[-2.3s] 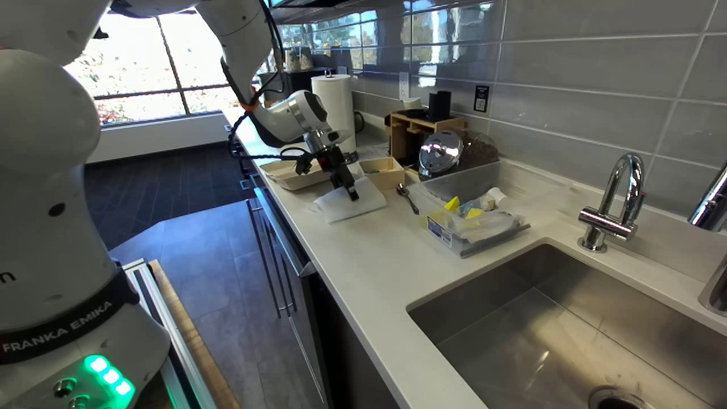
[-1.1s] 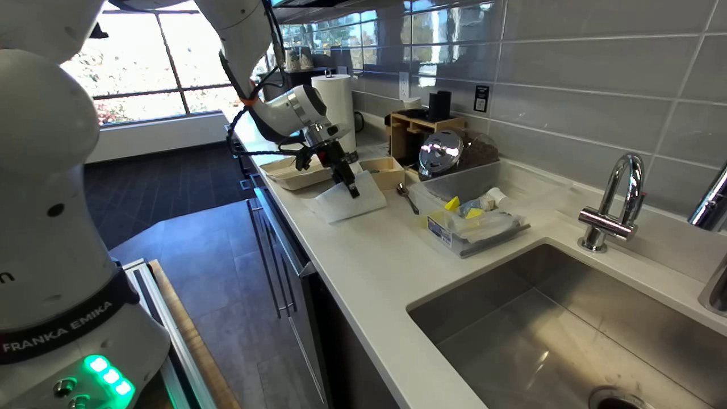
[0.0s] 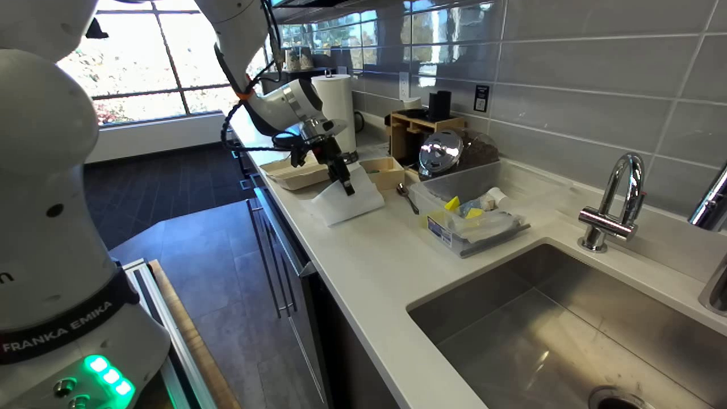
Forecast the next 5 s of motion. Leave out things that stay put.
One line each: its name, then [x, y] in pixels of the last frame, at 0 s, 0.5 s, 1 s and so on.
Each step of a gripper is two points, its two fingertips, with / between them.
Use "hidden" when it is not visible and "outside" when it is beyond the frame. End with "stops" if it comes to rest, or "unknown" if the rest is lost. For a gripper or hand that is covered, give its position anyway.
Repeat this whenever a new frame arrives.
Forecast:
white paper towel sheet: [345, 198] [345, 198] [344, 198] [344, 197] [349, 194] [352, 191] [344, 188] [336, 185] [325, 176] [314, 165] [307, 158]
gripper: [353, 193]/[349, 197] [352, 191]/[350, 195] [352, 188]/[349, 193] [351, 191]/[351, 191] [353, 188]/[353, 188] [362, 185]/[362, 185] [358, 186]/[358, 186] [346, 178]/[345, 178] [336, 170]/[335, 170] [325, 160]/[325, 160] [320, 152]/[319, 152]

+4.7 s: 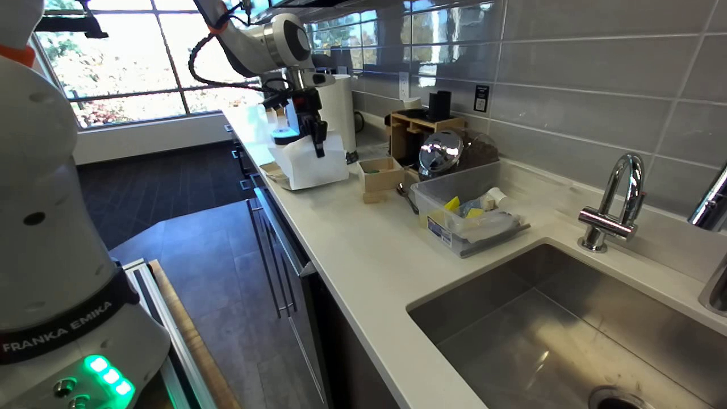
white paper towel sheet: [310, 161] [306, 157] [302, 153] [299, 149] [295, 140] [296, 139] [304, 137] [311, 135] [318, 134] stops
gripper: [323, 157]/[323, 157] [318, 151]/[317, 151] [313, 146]/[313, 146] [309, 142]/[309, 142] [307, 134]/[306, 134] [308, 134]/[307, 134] [316, 130]/[315, 130] [318, 128]/[317, 128] [324, 127]/[324, 127] [325, 129]/[325, 129] [320, 131]/[319, 131]

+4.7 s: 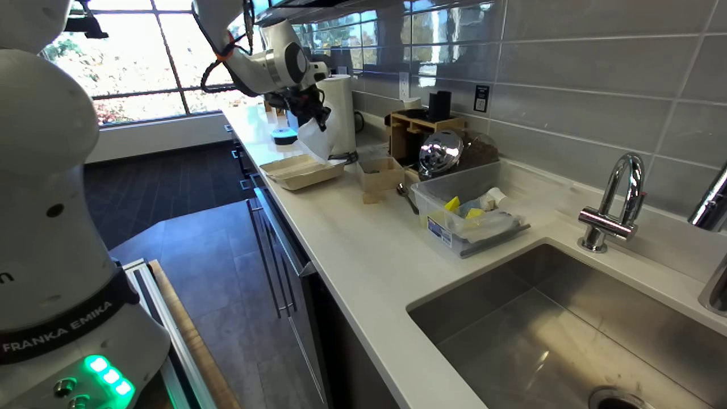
white paper towel sheet: [319, 136] [318, 137] [316, 137] [319, 135] [322, 132] [322, 130] [320, 129] [316, 129] [312, 130] [315, 124] [328, 107]
gripper: [324, 129]/[324, 129] [319, 131]/[319, 131] [321, 130]/[321, 130] [324, 127]/[324, 127] [326, 121]/[326, 121] [329, 118]/[328, 118] [325, 116]/[325, 116] [323, 112]/[323, 112] [320, 117]/[320, 117] [321, 111]/[321, 111] [332, 101]/[332, 101]

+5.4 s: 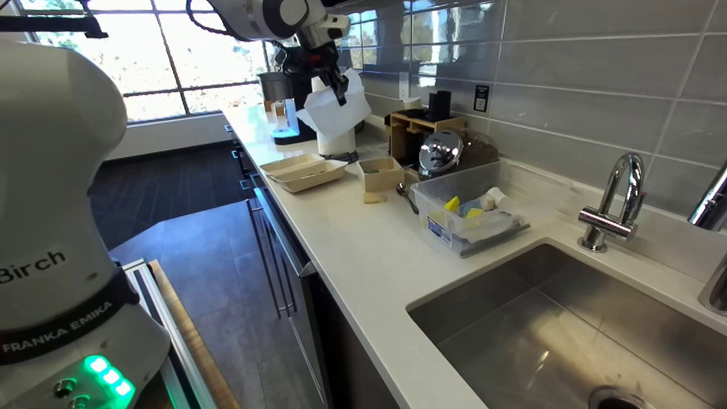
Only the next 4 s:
white paper towel sheet: [335, 107] [319, 137] [314, 144] [326, 160] [338, 176] [345, 195] [351, 209] [353, 206] [359, 208]
gripper: [343, 105]/[343, 104] [327, 135]/[327, 135] [325, 142]/[324, 142] [348, 151]/[348, 151] [352, 173]/[352, 173] [355, 195]/[355, 195] [360, 210]/[357, 206] [365, 190]/[352, 177] [356, 144]/[343, 133]

